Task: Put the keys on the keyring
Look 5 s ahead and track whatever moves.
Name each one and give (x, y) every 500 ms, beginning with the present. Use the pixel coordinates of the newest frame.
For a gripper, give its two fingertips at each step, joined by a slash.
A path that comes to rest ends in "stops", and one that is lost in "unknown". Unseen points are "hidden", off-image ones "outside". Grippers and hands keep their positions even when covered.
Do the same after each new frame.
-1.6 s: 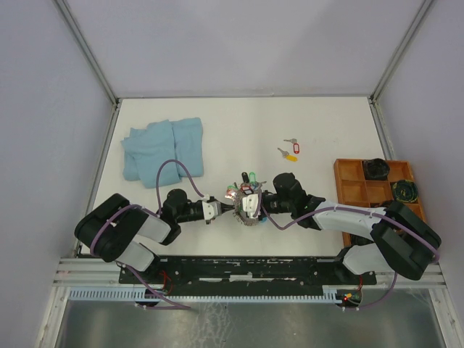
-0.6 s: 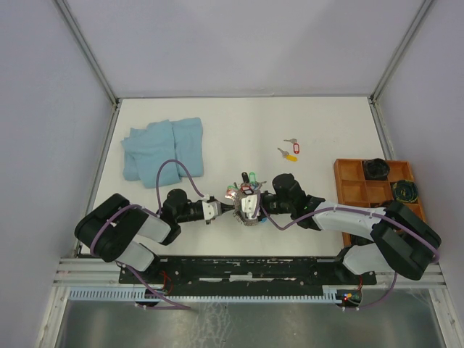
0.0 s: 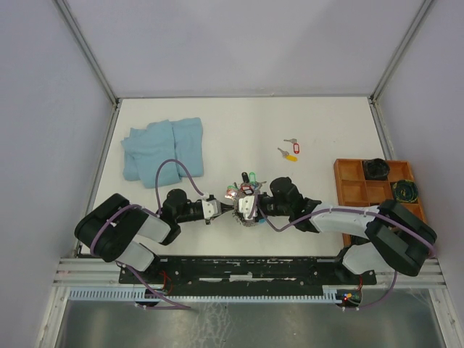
robot's left gripper: (235, 208)/(235, 208) (235, 207)/(235, 207) (235, 207)/(235, 207) (236, 207)/(236, 207) (236, 207)/(236, 207) (235, 207)/(235, 207) (236, 207)/(236, 207) (237, 206)/(237, 208) (233, 197)/(235, 202) (225, 200)/(229, 205) (225, 211)/(229, 214)
robot's right gripper: (238, 207)/(238, 207) (238, 205)/(238, 205) (237, 205)/(237, 205) (237, 207)/(237, 207) (237, 206)/(237, 206) (237, 208)/(237, 208) (244, 207)/(244, 207) (243, 204)/(243, 204) (244, 205)/(245, 203) (242, 215)/(243, 210) (238, 220)/(238, 216)

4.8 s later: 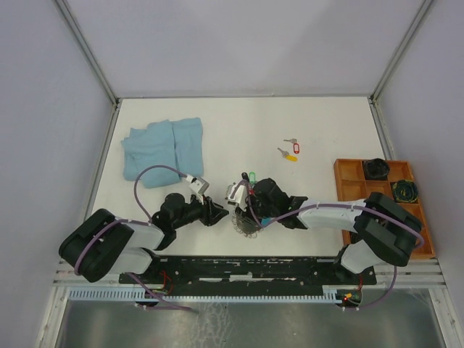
robot's left gripper: (224, 208)/(228, 211) (228, 212)/(231, 214) (231, 214)/(233, 215) (232, 211)/(235, 214) (236, 209)/(238, 213) (241, 214)/(243, 218) (242, 214)/(243, 216) (243, 218)/(243, 219) (245, 220)/(245, 220) (244, 219)/(245, 220) (247, 215)/(248, 217)
robot's right gripper: (238, 218)/(239, 214) (238, 221)/(238, 218) (238, 219)/(238, 219) (244, 221)/(244, 221) (246, 218)/(246, 216) (250, 216)/(264, 198) (255, 212)/(265, 205) (251, 213)/(261, 208) (249, 212)/(257, 208) (254, 211)/(262, 205) (260, 213)/(269, 207)

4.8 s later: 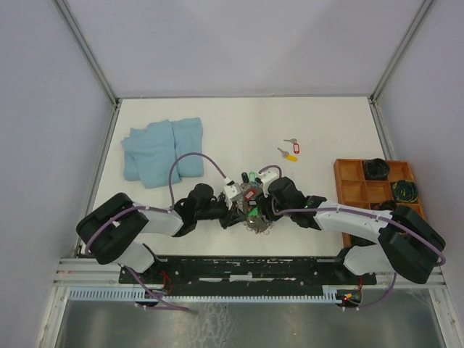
robot's left gripper: (246, 216)/(247, 218) (248, 215)/(249, 216) (245, 218)/(246, 219) (246, 217)/(247, 218) (245, 219)/(246, 220) (245, 219)/(246, 220) (246, 217)/(246, 217) (245, 208)/(245, 208) (244, 215)/(244, 215) stops
robot's right gripper: (258, 214)/(267, 208) (260, 211)/(271, 205) (262, 211)/(273, 204) (262, 211)/(273, 204) (262, 211)/(273, 204) (261, 213)/(273, 205) (258, 211)/(274, 201) (261, 206)/(276, 195) (258, 211)/(272, 202) stops

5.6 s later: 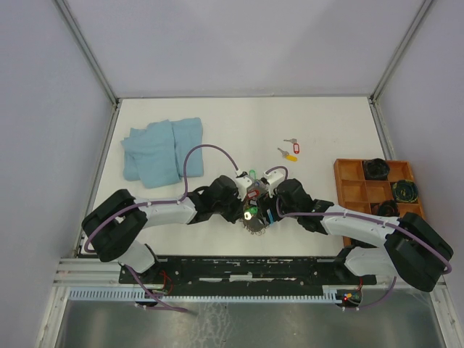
key with green tag: (251, 212) (251, 206) (248, 196) (245, 196) (242, 199) (243, 205) (243, 210) (246, 214) stops
robot's left gripper: (243, 215)/(243, 215) (243, 207)/(243, 207) (240, 196)/(240, 196) (238, 197)/(238, 197) (238, 198)/(238, 198) (237, 201)/(237, 201) (235, 206)/(235, 206) (235, 203)/(237, 207) (239, 208)/(241, 213) (237, 210)/(240, 214) (241, 211)/(242, 212)
robot's right gripper: (256, 215)/(270, 205) (258, 211)/(271, 201) (254, 204)/(264, 194) (245, 201)/(251, 188) (239, 203)/(241, 190) (242, 203)/(242, 202) (240, 206)/(240, 206) (244, 209)/(244, 209) stops

